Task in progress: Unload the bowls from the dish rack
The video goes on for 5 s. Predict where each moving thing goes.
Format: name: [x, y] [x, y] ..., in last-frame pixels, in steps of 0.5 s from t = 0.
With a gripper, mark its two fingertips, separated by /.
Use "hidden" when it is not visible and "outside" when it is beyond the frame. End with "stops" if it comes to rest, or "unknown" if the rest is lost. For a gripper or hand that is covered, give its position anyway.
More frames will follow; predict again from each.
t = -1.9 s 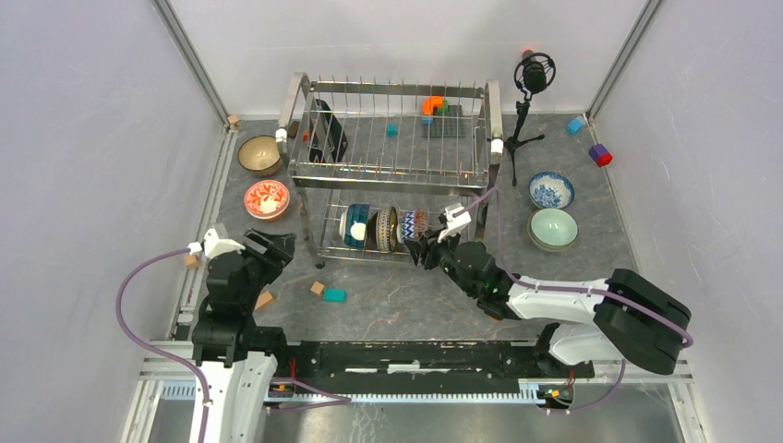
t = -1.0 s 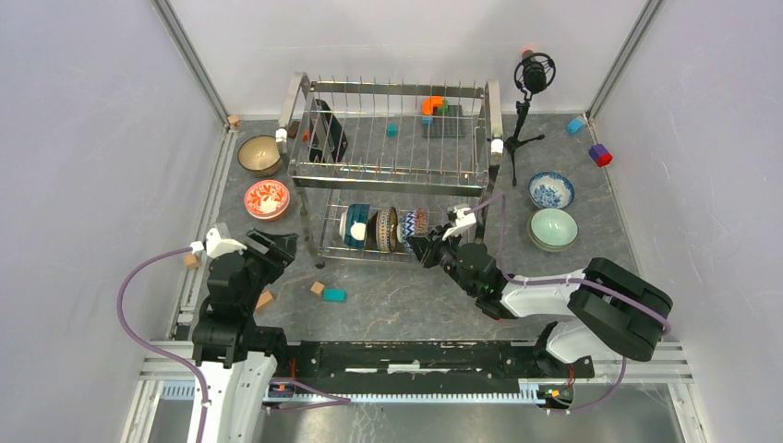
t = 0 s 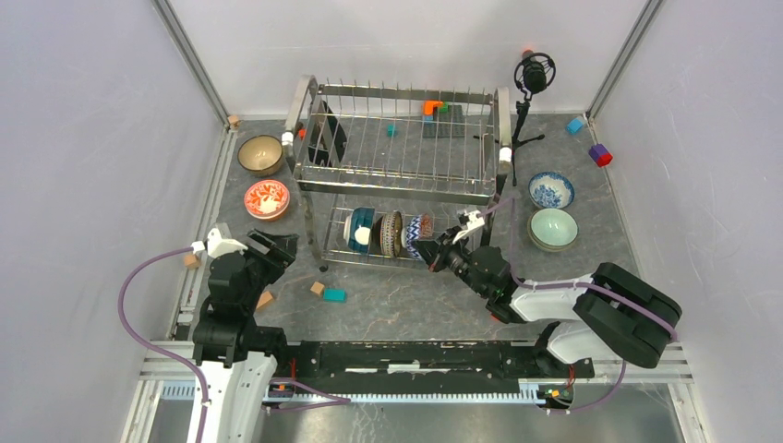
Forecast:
metal dish rack: [399, 175] [408, 178] [413, 181] [422, 185] stops
blue zigzag bowl with red patterned interior: [417, 235] [424, 237] [419, 240] [424, 245] [429, 244] [434, 250] [435, 256] [437, 263] [417, 284] [396, 303] [365, 321]
brown patterned bowl with beige interior: [389, 234] [397, 236] [400, 237] [407, 241] stops
teal and white bowl: [360, 230] [367, 234] [373, 237] [379, 242] stops
robot's left gripper: [279, 252]/[296, 235] [279, 253]/[296, 235] [279, 253]/[296, 235] [279, 253]/[297, 235] [278, 253]/[296, 235] [278, 253]/[296, 235] [279, 257]/[299, 236] [290, 259]/[308, 239] [299, 280]/[320, 261] [304, 289]/[329, 276] [308, 292]/[335, 285]
robot's right gripper: [415, 238]/[415, 238] [421, 239]/[421, 239] [419, 239]/[419, 239] [427, 244]/[427, 244] [432, 246]/[432, 246] [435, 253]/[435, 253] [440, 263]/[440, 263] [437, 279]/[437, 279] [415, 306]/[415, 306] [397, 330]/[397, 330] [366, 347]/[366, 347]

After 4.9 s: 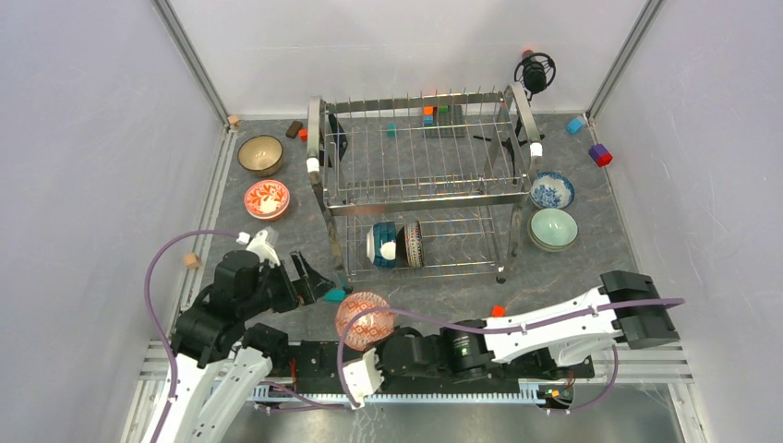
blue zigzag bowl with red patterned interior: [365, 321] [371, 325] [403, 322] [409, 311] stops
robot's left gripper: [307, 292]/[333, 284] [315, 292]/[341, 288] [317, 293]/[344, 290] [301, 284]/[329, 272] [288, 282]/[315, 265] [290, 279]/[317, 262] [289, 274]/[316, 258] [307, 239]/[331, 232] [317, 228]/[340, 224] [326, 227]/[347, 222] [326, 227]/[347, 221]
robot's right gripper: [368, 345]/[368, 345] [376, 348]/[376, 348] [407, 346]/[407, 346] [408, 334]/[408, 334] [410, 336]/[410, 336] [411, 338]/[411, 334] [405, 340]/[408, 316] [423, 301]/[439, 280] [449, 276]/[473, 258] [495, 244]/[528, 238] [506, 244]/[540, 241]

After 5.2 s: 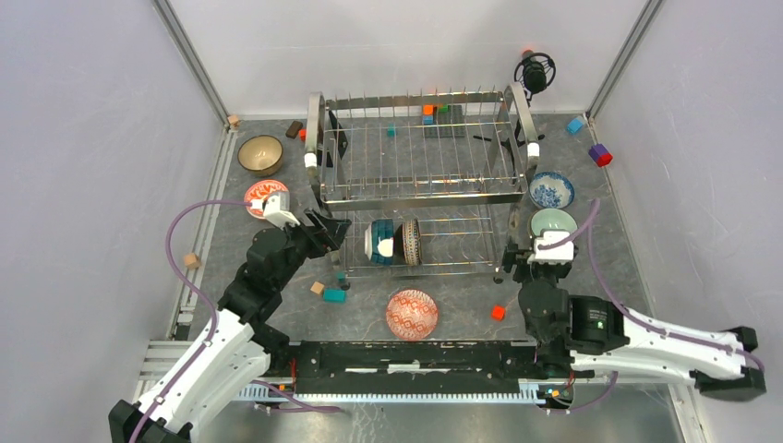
metal dish rack: [421, 184] [416, 171] [415, 164] [416, 158] [416, 155] [416, 155] [417, 154] stops
brown patterned bowl with beige interior: [409, 241] [407, 229] [403, 220] [403, 214] [404, 212] stops
teal and white bowl: [379, 241] [379, 231] [374, 220] [375, 213] [376, 210] stops
robot's left gripper: [326, 226]/[348, 220] [328, 224]/[349, 218] [334, 218]/[353, 210] [335, 205]/[354, 197] [324, 201]/[349, 189] [313, 227]/[335, 216] [306, 239]/[327, 228] [305, 244]/[327, 232] [301, 248]/[325, 234] stops
robot's right gripper: [511, 236]/[546, 236] [509, 217]/[537, 219] [495, 214]/[521, 216] [490, 201]/[516, 204] [492, 201]/[521, 202] [495, 215]/[509, 215] [497, 207]/[506, 208] [493, 203]/[521, 204] [446, 244]/[464, 233] [418, 233]/[436, 225] [416, 209]/[433, 205]

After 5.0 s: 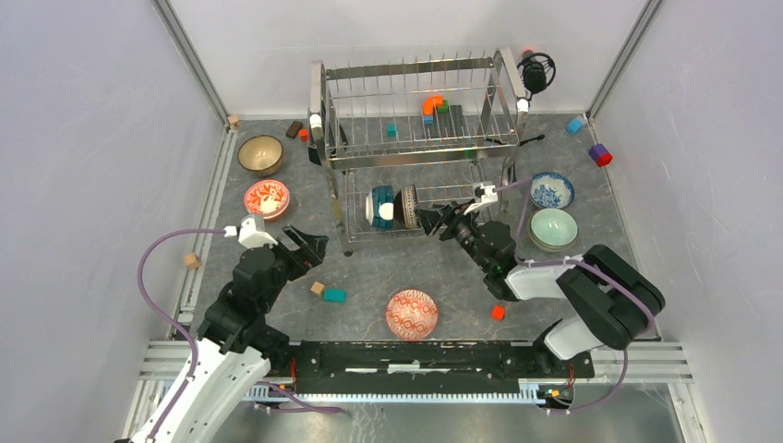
brown patterned bowl with beige interior: [407, 207] [407, 207] [408, 207] [408, 207] [409, 207] [411, 209] [414, 210] [424, 216] [436, 233] [436, 260] [426, 279]
robot's left gripper: [300, 251]/[324, 237] [301, 252]/[325, 239] [302, 253]/[327, 239] [302, 253]/[327, 239] [302, 253]/[327, 239] [302, 253]/[327, 239] [302, 253]/[327, 239] [302, 253]/[327, 239] [289, 249]/[315, 231] [308, 248]/[332, 237] [340, 272]/[363, 270]
robot's right gripper: [416, 208]/[432, 205] [404, 207]/[415, 204] [406, 208]/[409, 207] [411, 203]/[412, 203] [414, 202]/[415, 202] [416, 204]/[416, 204] [417, 204]/[417, 204] [425, 212]/[425, 212] [433, 244]/[434, 243] [425, 285]/[426, 284] [417, 306]/[418, 305]

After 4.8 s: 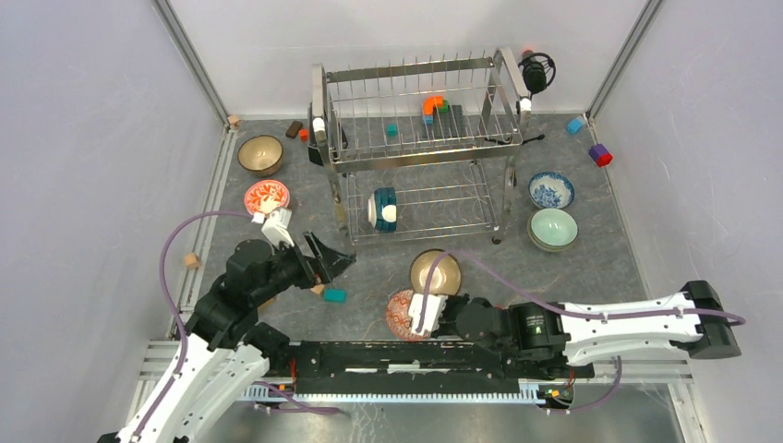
brown patterned bowl with beige interior: [436, 274] [405, 290] [403, 293] [401, 295] [395, 297] [369, 291] [331, 267] [286, 234] [273, 156] [261, 132] [252, 127]
robot's left gripper: [331, 263]/[354, 258] [362, 283]/[390, 290] [358, 279]/[385, 287] [371, 289]/[383, 294] [380, 289]/[380, 289] [350, 284]/[350, 284] [303, 262]/[303, 262] [260, 239]/[260, 239] [255, 171]/[255, 171] [251, 150]/[251, 150] [248, 144]/[248, 144]
robot's right gripper: [423, 298]/[423, 297] [400, 315]/[400, 314] [398, 318]/[398, 317] [396, 322]/[396, 321] [391, 323]/[391, 321] [391, 338]/[396, 297] [406, 337]/[413, 297] [413, 336]/[422, 296] [416, 329]/[431, 293] [415, 329]/[432, 296] [419, 328]/[437, 297]

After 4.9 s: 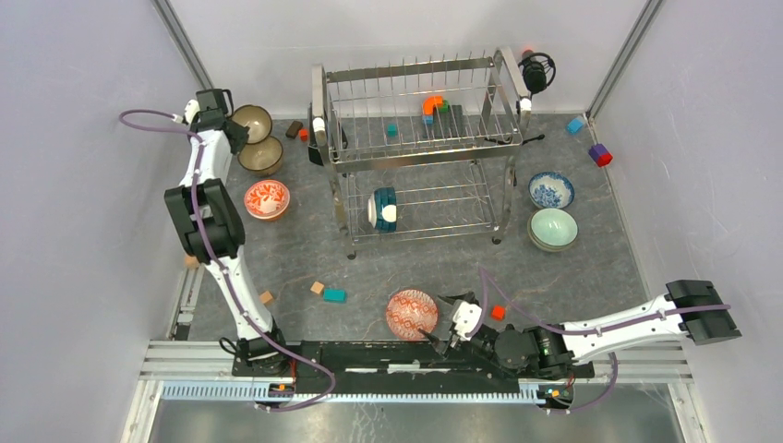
brown patterned bowl with beige interior: [251, 125] [256, 135] [259, 142] [260, 147] stops
robot's left gripper: [246, 142]/[246, 142] [252, 152]/[252, 152] [253, 158]/[253, 158] [251, 162]/[251, 162] [249, 165]/[254, 158] [244, 163]/[251, 151] [245, 169]/[252, 158] [256, 160]/[268, 140] [264, 219]/[277, 195] [269, 238]/[282, 216] [278, 244]/[291, 224]
robot's right gripper: [419, 328]/[437, 297] [418, 326]/[437, 295] [420, 324]/[439, 294] [420, 324]/[440, 295] [421, 324]/[440, 295] [422, 325]/[441, 296] [424, 325]/[443, 297] [411, 288]/[437, 262] [407, 231]/[433, 220] [390, 222]/[409, 213] [385, 211]/[398, 206]

